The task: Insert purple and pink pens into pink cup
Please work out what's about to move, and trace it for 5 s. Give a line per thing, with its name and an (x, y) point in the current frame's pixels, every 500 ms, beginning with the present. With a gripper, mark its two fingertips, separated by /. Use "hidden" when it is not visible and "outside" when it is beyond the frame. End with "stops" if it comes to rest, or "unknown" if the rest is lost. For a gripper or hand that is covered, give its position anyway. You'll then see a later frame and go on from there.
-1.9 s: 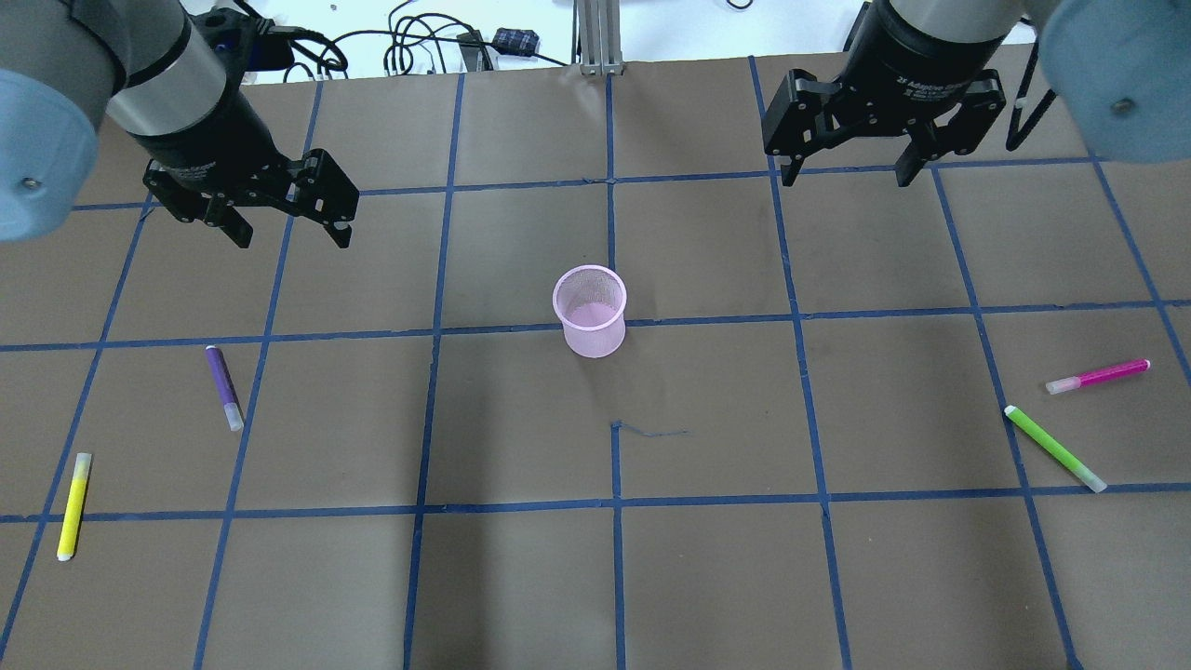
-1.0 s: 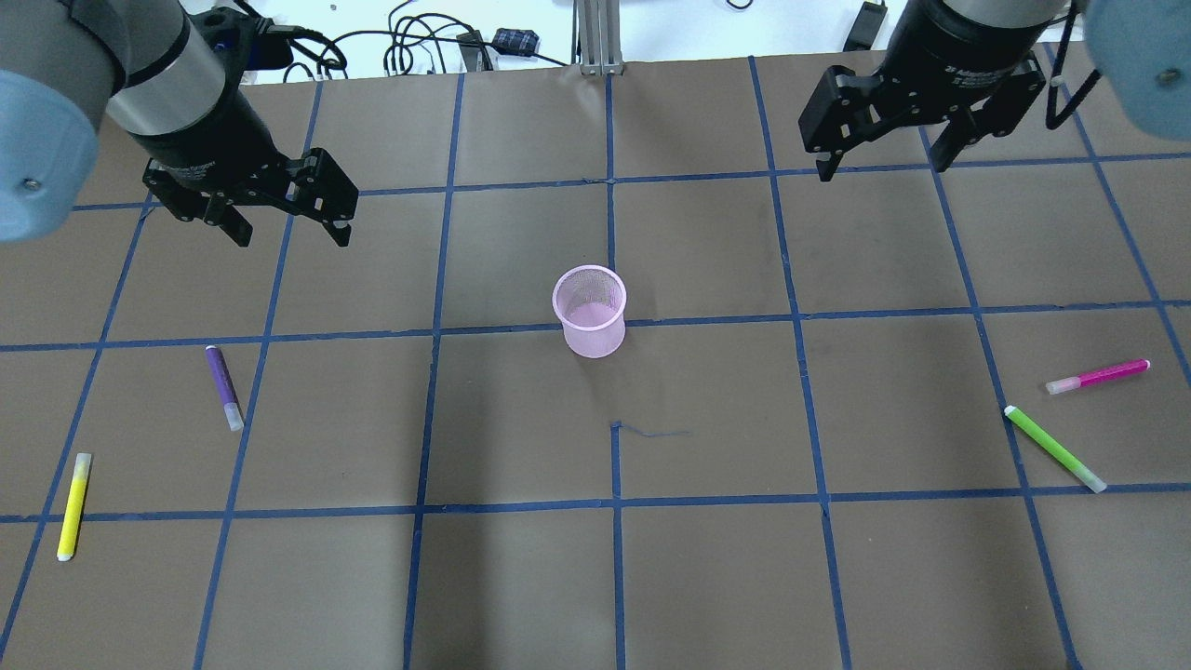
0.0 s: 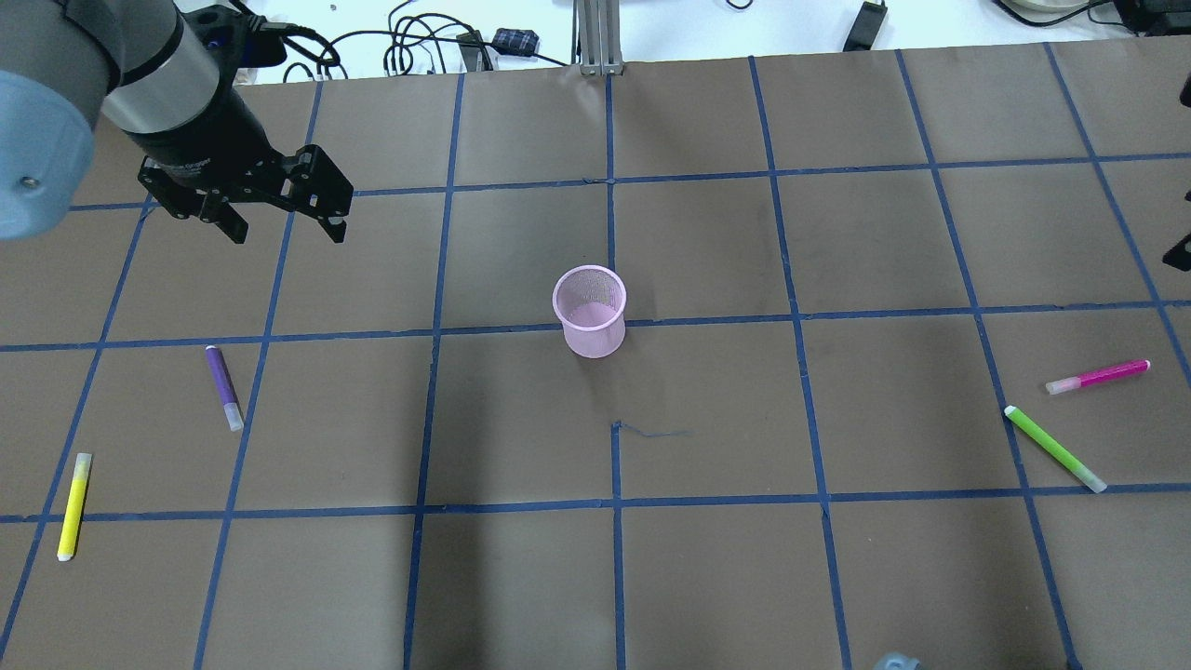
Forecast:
pink pen: (1098, 376) (1098, 376) (1098, 376) (1098, 376) (1098, 376) (1098, 376) (1101, 376) (1115, 349) (1062, 291) (899, 243) (747, 227)
robot's left gripper: (250, 237)/(340, 235) (248, 236)/(338, 235) (246, 235)/(337, 234) (239, 235)/(329, 233) (202, 236)/(290, 227) (123, 263)/(204, 241) (128, 304)/(199, 279) (142, 343)/(207, 316) (162, 357)/(224, 329) (176, 366)/(235, 336) (188, 369)/(241, 342)
robot's right gripper: (1173, 262)/outside outside/(1180, 225) (1166, 332)/(1135, 267) (1156, 365)/(1120, 303) (1153, 398)/(1110, 340) (1136, 396)/(1108, 357) (1129, 381)/(1119, 368) (1151, 357)/(1143, 344) (1114, 294)/(1107, 281) (948, 247)/(946, 235) (789, 230)/(789, 216)

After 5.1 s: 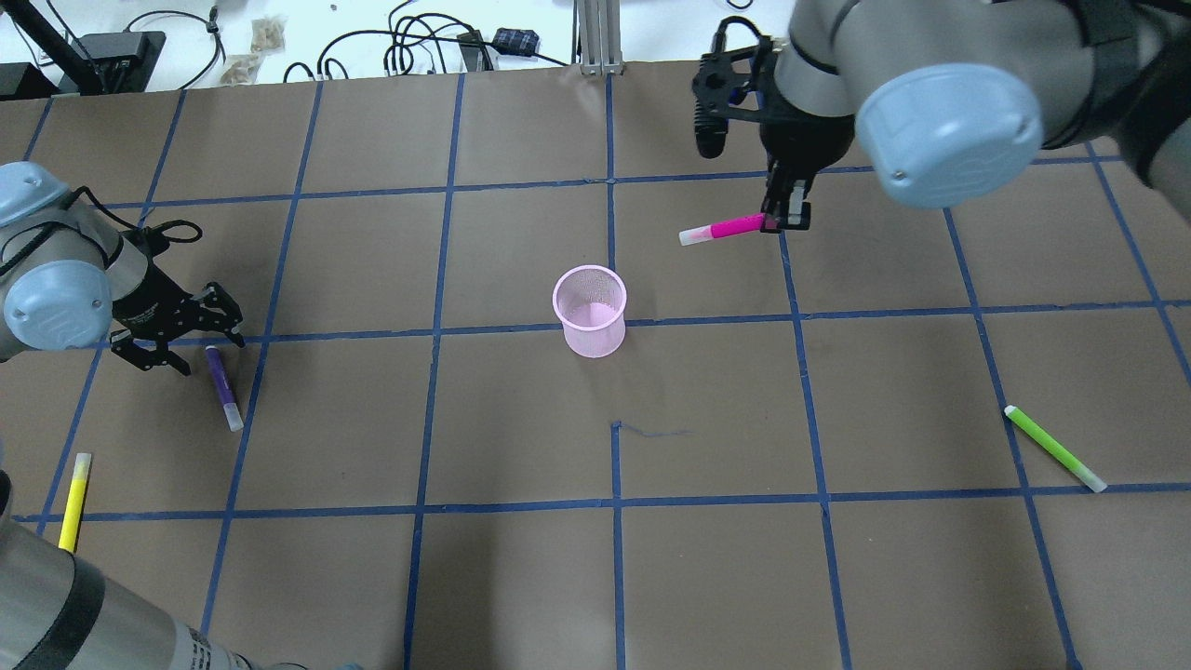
pink pen: (729, 227) (639, 278) (612, 288) hidden (597, 314) stops
purple pen: (225, 387) (225, 387) (205, 358) (189, 323) (189, 305) (194, 275) (305, 221) (433, 204) (517, 223) (561, 249) (570, 259)
robot's left gripper: (190, 369)/(240, 343) (201, 364)/(236, 346) (202, 341)/(213, 336) (166, 290)/(178, 284) (176, 270)/(188, 265) (174, 242)/(187, 237) (276, 178)/(290, 173) (415, 145)/(429, 140) (508, 184)/(521, 179) (538, 201)/(551, 196) (548, 211)/(560, 207)
robot's right gripper: (772, 232)/(772, 218) (678, 276)/(676, 262) (652, 280)/(652, 266) (638, 288)/(639, 274) (632, 297)/(634, 269) (660, 268)/(670, 196) (792, 193)/(823, 110) (855, 191)/(914, 108) (810, 176)/(899, 123) (796, 162)/(900, 142) (784, 160)/(890, 154)

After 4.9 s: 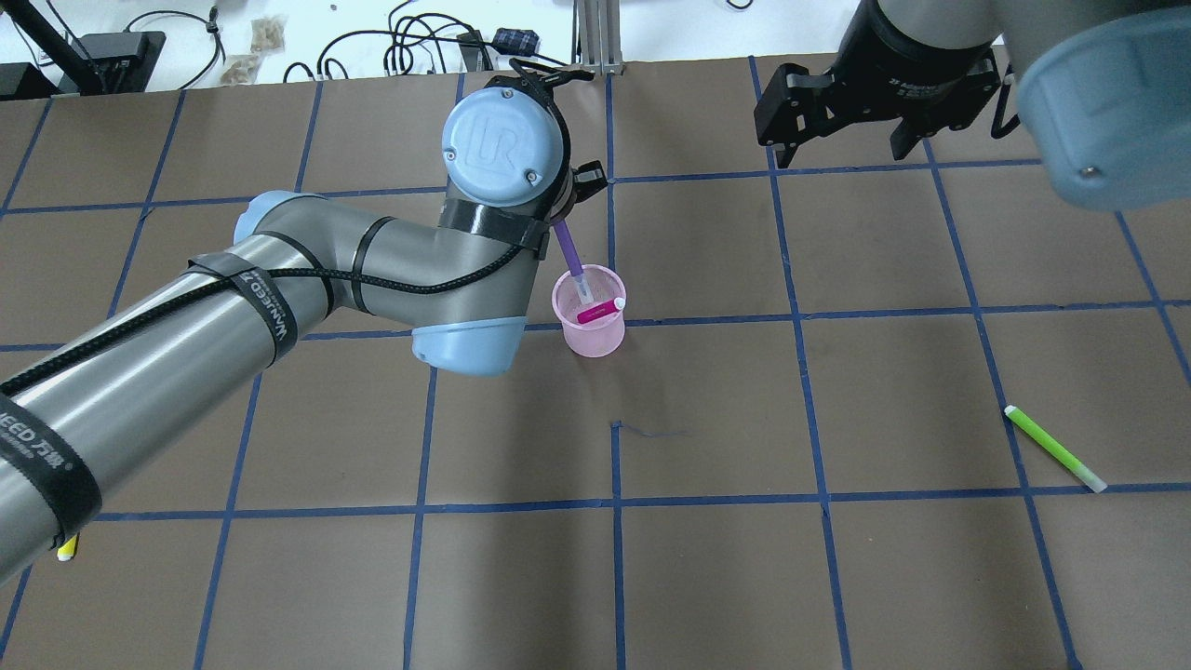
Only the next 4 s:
purple pen: (569, 257) (576, 270) (575, 287) (578, 290) stops
robot's left gripper: (547, 209)/(560, 204) (552, 220)/(565, 215) (553, 239)/(565, 235) (549, 244)/(573, 236) (532, 239)/(589, 220) (488, 210)/(559, 191) (405, 210)/(482, 196) (287, 232)/(373, 228) (244, 262)/(338, 257)

